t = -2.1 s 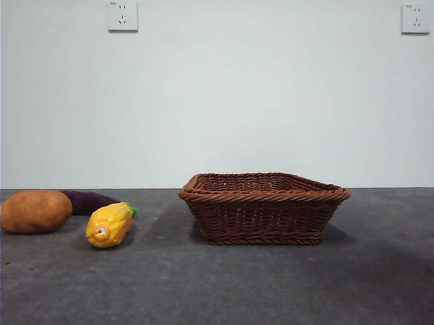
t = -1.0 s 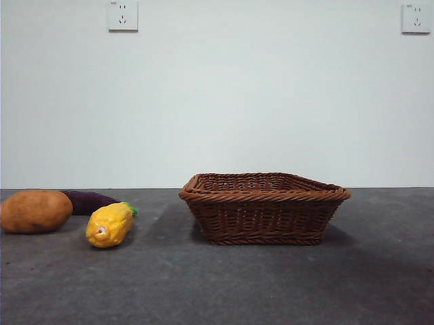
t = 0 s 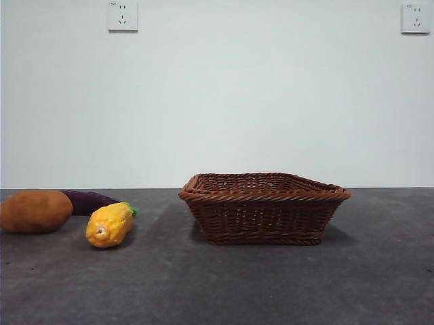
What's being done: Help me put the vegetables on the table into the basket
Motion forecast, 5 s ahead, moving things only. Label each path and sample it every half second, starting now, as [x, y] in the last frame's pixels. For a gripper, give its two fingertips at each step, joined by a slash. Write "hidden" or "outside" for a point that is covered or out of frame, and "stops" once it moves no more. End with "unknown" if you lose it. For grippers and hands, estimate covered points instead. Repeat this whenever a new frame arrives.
brown wicker basket: [264, 207] [264, 207] [264, 207] [264, 207] [264, 207] [268, 207] [287, 146] [320, 14] [336, 3] stops
yellow corn cob: [109, 225] [109, 225] [109, 225] [109, 225] [109, 225] [109, 225] [109, 225] [109, 225] [109, 225] [109, 225] [113, 203]
left gripper: outside outside outside outside outside outside [16, 59]/[64, 35] [52, 124]/[113, 94] [81, 189]/[148, 176] [82, 222]/[140, 217] [93, 199]/[131, 202]
right gripper: outside outside outside outside [294, 140]/[345, 158] [293, 188]/[326, 195] [299, 192]/[308, 193] outside outside outside outside

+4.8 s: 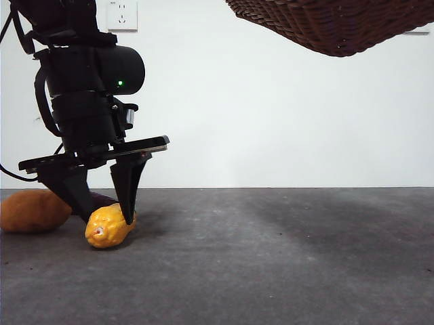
brown wicker basket: [336, 3] [332, 7] [308, 93] [290, 145] [291, 145] [289, 150] [281, 184] [271, 200] [265, 194] [271, 201] [272, 208]
yellow corn cob: [110, 225] [118, 175] [176, 69] [256, 73] [288, 128] [284, 140] [278, 183] [269, 206] [264, 202] [272, 208] [274, 209]
brown potato: [35, 211] [35, 211] [35, 211] [35, 211] [35, 211] [35, 211] [35, 211] [35, 211] [36, 212] [46, 156] [108, 89]
left gripper: [90, 223]/[130, 224] [97, 171]/[133, 176] outside [216, 74]/[267, 68] [235, 109]/[302, 93] [167, 24]/[232, 14] [68, 89]/[111, 93] [14, 155]/[41, 166] [27, 201]/[45, 210] [37, 154]/[54, 159] [95, 86]/[121, 87]
right gripper: outside outside outside [318, 109]/[328, 108] [319, 109]/[329, 109] [315, 114]/[325, 113] [301, 144]/[311, 142] [288, 158]/[298, 157] [283, 155]/[292, 153] [288, 159]/[298, 158] [289, 164]/[298, 162]

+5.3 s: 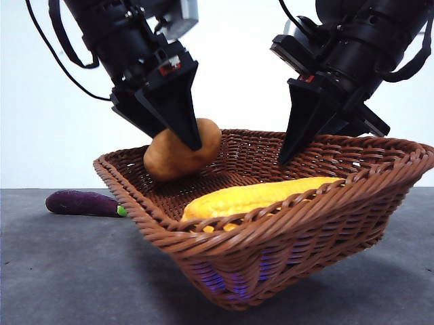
brown wicker basket: [265, 209] [266, 208] [267, 208] [275, 190] [304, 131] [303, 131] [300, 129] [303, 153] [295, 167] [284, 172] [282, 178]
yellow corn cob: [264, 207] [265, 207] [266, 206] [275, 187] [306, 125] [318, 129] [319, 128] [314, 148] [283, 160] [259, 166] [257, 174]
brown potato: [182, 150] [181, 155] [176, 172] [188, 158] [231, 107] [229, 106] [226, 102] [226, 127] [221, 142] [212, 146] [206, 153]
purple eggplant with green stem: [89, 204] [89, 204] [89, 204] [89, 204] [89, 204] [88, 204] [83, 205] [97, 133] [190, 53] [260, 85] [270, 138]
left gripper: [171, 148]/[197, 149] [169, 140]/[199, 141] [146, 95]/[186, 83] [72, 69]/[124, 58] [55, 155]/[114, 142] [39, 198]/[100, 185] [52, 214]/[100, 201] [86, 131]/[109, 123] [177, 53]/[206, 39] [243, 92]/[274, 72] [254, 141]/[288, 107]
right gripper: [281, 163]/[291, 162] [281, 163]/[291, 161] [282, 163]/[291, 162] [292, 149]/[302, 148] [327, 101]/[336, 100] [325, 99]/[335, 98] [323, 97]/[333, 97] [322, 120]/[331, 120] [311, 138]/[320, 137] [301, 143]/[309, 143] [299, 147]/[307, 147]

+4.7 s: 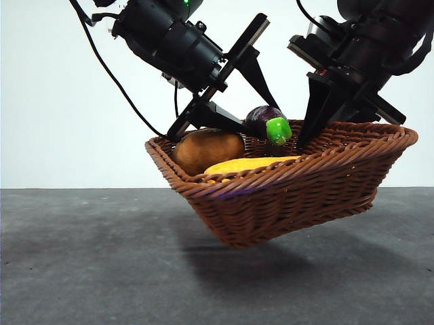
brown wicker basket: [281, 178] [283, 178] [283, 179] [281, 175] [329, 166] [376, 212] [372, 222] stops
yellow corn cob: [255, 173] [258, 175] [260, 176] [246, 171] [309, 160] [367, 209] [356, 213] stops
brown potato: [208, 152] [203, 154] [204, 153] [205, 150] [267, 152] [321, 184] [317, 193] stops
purple eggplant with green stem: [269, 124] [271, 150] [270, 150] [267, 148] [298, 146] [385, 186] [382, 201] stops
left gripper: [252, 133]/[280, 112] [256, 147]/[294, 102] [248, 91]/[288, 39] outside outside outside outside outside outside outside outside
right gripper: [298, 148]/[307, 148] [300, 147]/[308, 147] [300, 148]/[309, 148] [300, 146]/[308, 146] [355, 141]/[363, 142] [416, 188]/[424, 189] [415, 206]/[424, 207] [390, 179]/[433, 197] outside outside outside

